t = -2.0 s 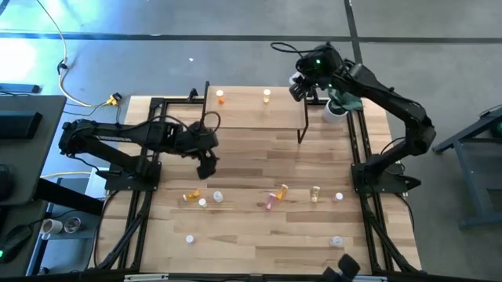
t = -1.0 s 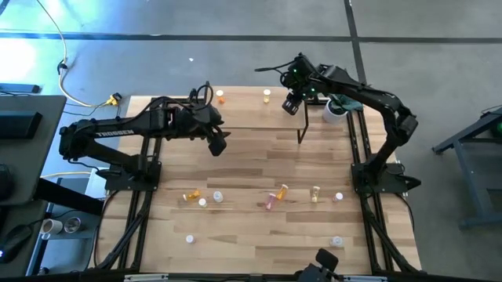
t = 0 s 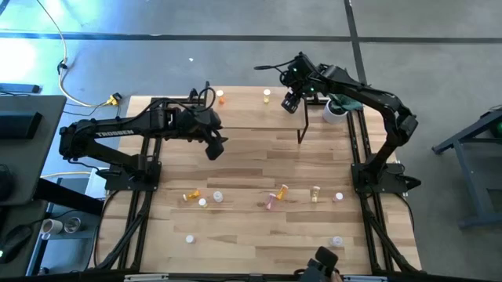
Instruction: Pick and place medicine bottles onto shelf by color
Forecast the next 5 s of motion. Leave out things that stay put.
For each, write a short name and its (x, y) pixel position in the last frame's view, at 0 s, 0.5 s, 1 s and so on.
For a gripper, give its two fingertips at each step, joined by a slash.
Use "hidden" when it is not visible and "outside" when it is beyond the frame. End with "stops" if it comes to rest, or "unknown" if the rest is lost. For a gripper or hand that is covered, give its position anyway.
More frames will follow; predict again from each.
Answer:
robot's left gripper: (222, 129)/(227, 139) (221, 140)/(225, 150) (210, 155)/(212, 167) (199, 184)/(200, 197) (190, 208)/(192, 222) (188, 224)/(192, 237) (189, 231)/(193, 243) (188, 231)/(193, 242) (189, 232)/(194, 241) stops
robot's right gripper: (286, 98)/(291, 91) (287, 89)/(293, 82) (288, 89)/(294, 81) (281, 100)/(288, 93) (274, 122)/(279, 114) (273, 130)/(278, 121) (276, 131)/(280, 123) stops

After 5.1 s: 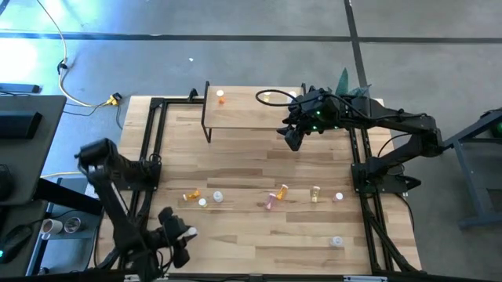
pink bottle with white cap: (192, 232) (204, 186) (212, 138) (222, 107) (231, 95) (240, 84) hidden hidden hidden hidden hidden
robot's left gripper: (195, 227)/(197, 233) (210, 180)/(212, 186) (214, 131)/(217, 137) (223, 92)/(226, 97) (231, 75)/(234, 79) (241, 82)/(244, 86) (244, 95)/(247, 99) (243, 95)/(246, 99) (242, 95)/(245, 99) (243, 93)/(247, 98) (242, 87)/(246, 94)
robot's right gripper: (277, 131)/(282, 123) (277, 122)/(283, 115) (282, 106)/(289, 100) (289, 92)/(297, 87) (297, 82)/(305, 78) stops

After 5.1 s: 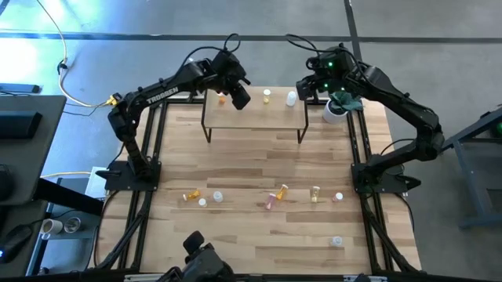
robot's left gripper: (240, 86)/(245, 93) (236, 102)/(239, 109) (229, 126)/(231, 134) (229, 148)/(229, 157) (231, 166)/(229, 175) (229, 174)/(228, 183) (231, 182)/(227, 191) stops
robot's right gripper: (296, 84)/(304, 80) (288, 107)/(296, 102) (284, 142)/(291, 137) (295, 182)/(302, 177) (314, 211)/(322, 206) (338, 229)/(345, 219) (349, 242)/(350, 228) (345, 252)/(345, 237) (338, 249)/(340, 235) (335, 243)/(339, 232) (331, 241)/(335, 232)

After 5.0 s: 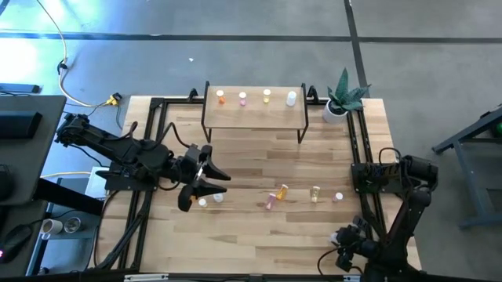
white medicine bottle: (336, 238) (336, 237) (329, 235) (311, 220) (292, 185) (287, 145) (289, 111) (293, 100) hidden hidden hidden
robot's left gripper: (231, 181)/(228, 191) (231, 181)/(228, 191) (236, 160)/(235, 171) (237, 138)/(238, 149) (236, 132)/(237, 142) (235, 131)/(237, 141) (233, 123)/(236, 132) (230, 116)/(234, 124) stops
robot's right gripper: (331, 241)/(335, 232) (331, 240)/(334, 233) (325, 241)/(328, 234) (304, 220)/(308, 215) (288, 181)/(293, 178) (283, 135)/(288, 131) (286, 106)/(291, 101) (287, 104)/(290, 99) (288, 114)/(291, 108) stops

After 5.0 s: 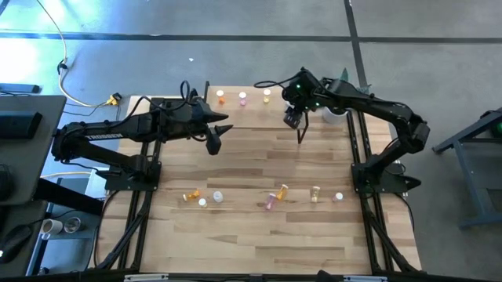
robot's left gripper: (229, 117)/(233, 125) (227, 120)/(231, 128) (216, 148)/(219, 156) (205, 174)/(207, 183) (198, 191)/(200, 200) (180, 203)/(181, 214) (180, 195)/(182, 205) (186, 190)/(188, 199) (189, 188)/(191, 197) (187, 190)/(189, 199) (188, 193)/(189, 199)
robot's right gripper: (285, 112)/(290, 105) (285, 110)/(290, 102) (288, 105)/(294, 98) (290, 103)/(296, 97) (283, 119)/(289, 112) (280, 132)/(285, 125) (279, 135)/(284, 128) (280, 133)/(285, 125) stops

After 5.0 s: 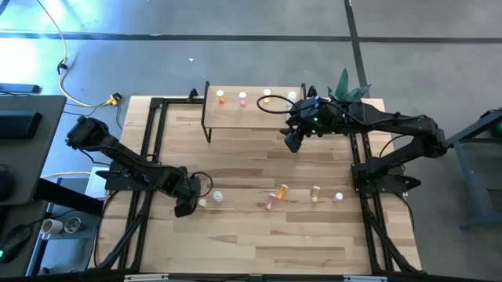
amber bottle with white cap: hidden hidden hidden (214, 164) (224, 161) (236, 156) (244, 152) (246, 149) (246, 149) (247, 146) (248, 134)
robot's left gripper: (188, 193)/(189, 199) (185, 194)/(185, 198) (187, 188)/(186, 193) (211, 164)/(210, 169) (227, 148)/(226, 151) (240, 147)/(238, 149) (246, 147)/(244, 149) (248, 142)/(246, 144) (249, 144)/(247, 145) (249, 141)/(246, 145) (241, 130)/(241, 138)
robot's right gripper: (280, 131)/(285, 123) (278, 137)/(283, 130) (268, 141)/(271, 134) (258, 154)/(261, 149) (249, 159)/(252, 156) (247, 155)/(250, 153) (247, 154)/(249, 153) (247, 155)/(249, 153) (248, 155)/(249, 154) (248, 155)/(249, 154) (249, 140)/(250, 139)

